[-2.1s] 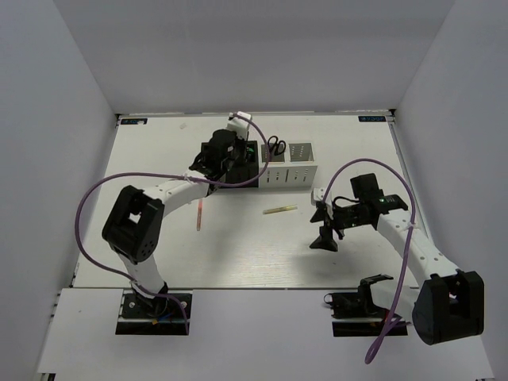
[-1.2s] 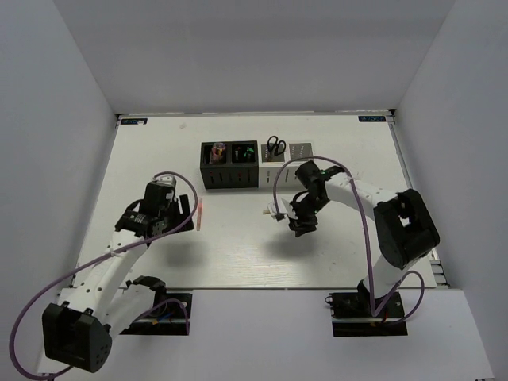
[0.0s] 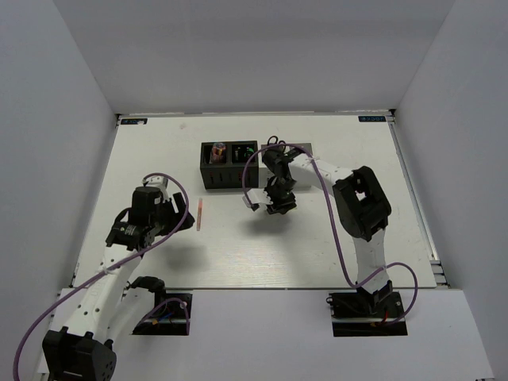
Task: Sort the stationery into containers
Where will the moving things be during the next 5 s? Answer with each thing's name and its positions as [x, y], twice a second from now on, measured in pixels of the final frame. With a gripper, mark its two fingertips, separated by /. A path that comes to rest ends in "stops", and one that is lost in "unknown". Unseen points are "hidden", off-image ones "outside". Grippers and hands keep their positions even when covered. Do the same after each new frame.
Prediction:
yellow pen: [280, 210] [280, 210] [281, 211] hidden hidden [313, 141] hidden hidden hidden hidden hidden
robot's right gripper: [283, 214]/[278, 205] [282, 214]/[280, 210] [283, 215]/[283, 215] [300, 200]/[300, 199] [319, 142]/[318, 141] [314, 139]/[313, 138] [317, 143]/[312, 139] [316, 146]/[311, 141] [315, 153]/[309, 147] [315, 157]/[305, 147] [310, 152]/[309, 151]

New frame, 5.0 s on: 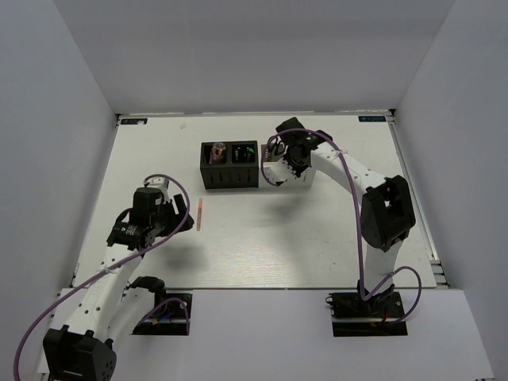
robot's left gripper: [172, 225]/[192, 221] [172, 225]/[192, 221] [175, 226]/[192, 221] [193, 224]/[193, 224] [200, 208]/[209, 208] [196, 206]/[202, 207] [198, 203]/[204, 203] [194, 206]/[202, 206] [193, 208]/[200, 207] [191, 211]/[196, 211] [193, 212]/[195, 212]
robot's right gripper: [310, 152]/[309, 151] [317, 160]/[300, 141] [318, 154]/[303, 135] [311, 162]/[312, 141] [296, 215]/[296, 215] [300, 215]/[300, 215] stops

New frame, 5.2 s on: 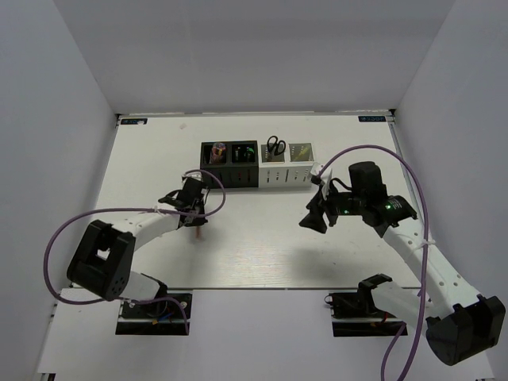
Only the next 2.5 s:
pink-orange pen: [198, 221] [259, 166] [300, 144] [306, 144] hidden [298, 156]
robot's left gripper: [198, 220]/[199, 220] [260, 155]/[261, 155] [305, 137]/[306, 138] [311, 140]/[312, 140] [304, 139]/[316, 146] [318, 142]/[318, 142]
robot's right gripper: [299, 222]/[306, 207] [316, 203]/[321, 199] [336, 191]/[336, 191] [335, 191]/[335, 191] [334, 192]/[334, 192] [323, 198]/[339, 188]

